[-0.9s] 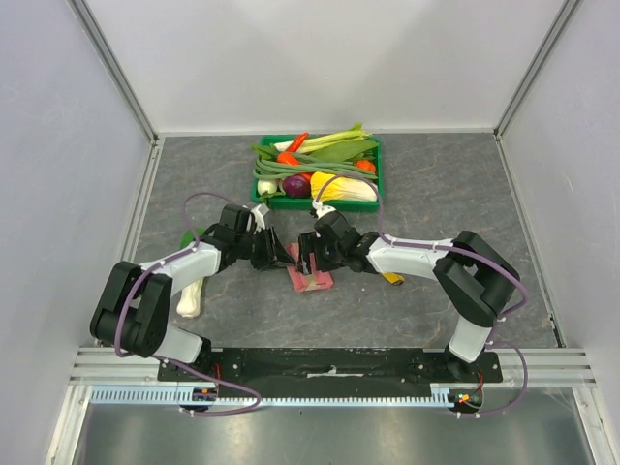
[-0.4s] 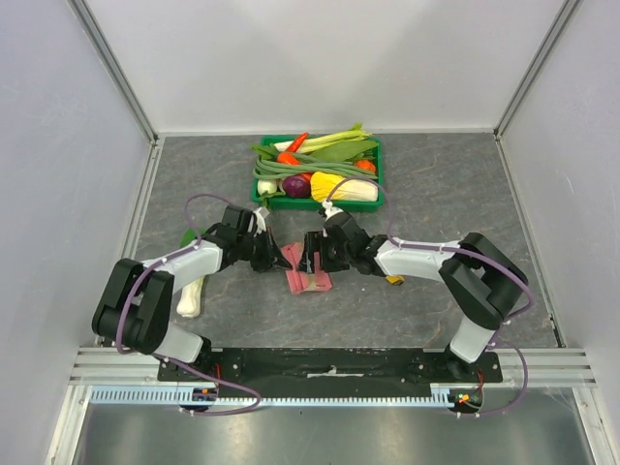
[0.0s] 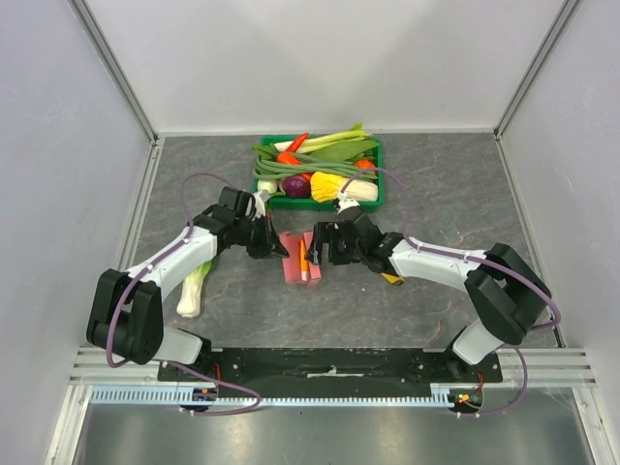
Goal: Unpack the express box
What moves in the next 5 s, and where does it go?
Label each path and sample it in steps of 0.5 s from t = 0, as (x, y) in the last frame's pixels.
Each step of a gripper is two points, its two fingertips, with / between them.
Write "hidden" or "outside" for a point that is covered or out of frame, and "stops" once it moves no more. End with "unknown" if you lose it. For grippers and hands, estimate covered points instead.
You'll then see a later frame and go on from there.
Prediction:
pink cardboard box: (300, 258) (303, 261) (303, 265) (304, 267) (304, 268) (302, 268) (299, 266) (293, 261) (282, 259) (281, 265) (282, 269)
orange tube with white cap: (304, 260) (307, 263) (306, 268) (306, 270) (305, 271) (301, 272) (301, 268) (305, 254) (324, 251) (332, 262) (333, 267)
robot's left gripper: (288, 255)/(288, 255) (283, 255)/(283, 255) (282, 258)/(282, 258) (282, 258)/(282, 258) (283, 259)/(283, 259) (283, 259)/(283, 259) (283, 258)/(283, 258) (274, 253)/(274, 253) (263, 251)/(263, 251) (259, 253)/(262, 253) (255, 249)/(275, 247)
robot's right gripper: (307, 257)/(333, 255) (322, 261)/(345, 260) (314, 247)/(338, 244) (305, 263)/(320, 260) (304, 268)/(317, 267) (299, 270)/(307, 270) (302, 269)/(305, 268) (305, 252)/(306, 252) (331, 243)/(332, 243) (338, 262)/(338, 262) (333, 257)/(355, 258)

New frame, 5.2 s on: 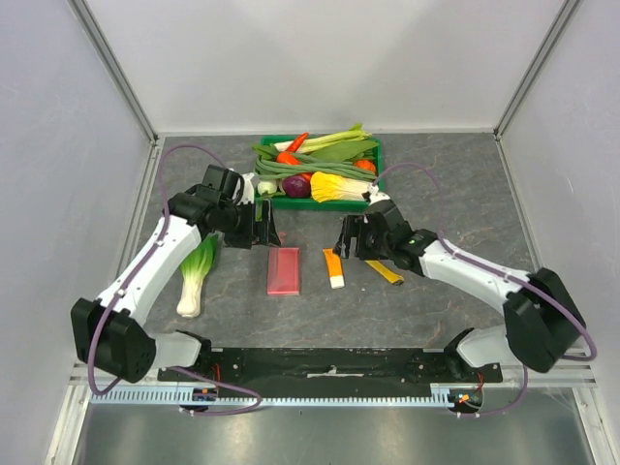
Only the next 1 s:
robot's left gripper: (253, 245)/(279, 244) (225, 230)/(254, 233) (187, 235)/(221, 241)
robot's right gripper: (335, 250)/(361, 250) (382, 216)/(416, 216) (448, 214)/(485, 219)

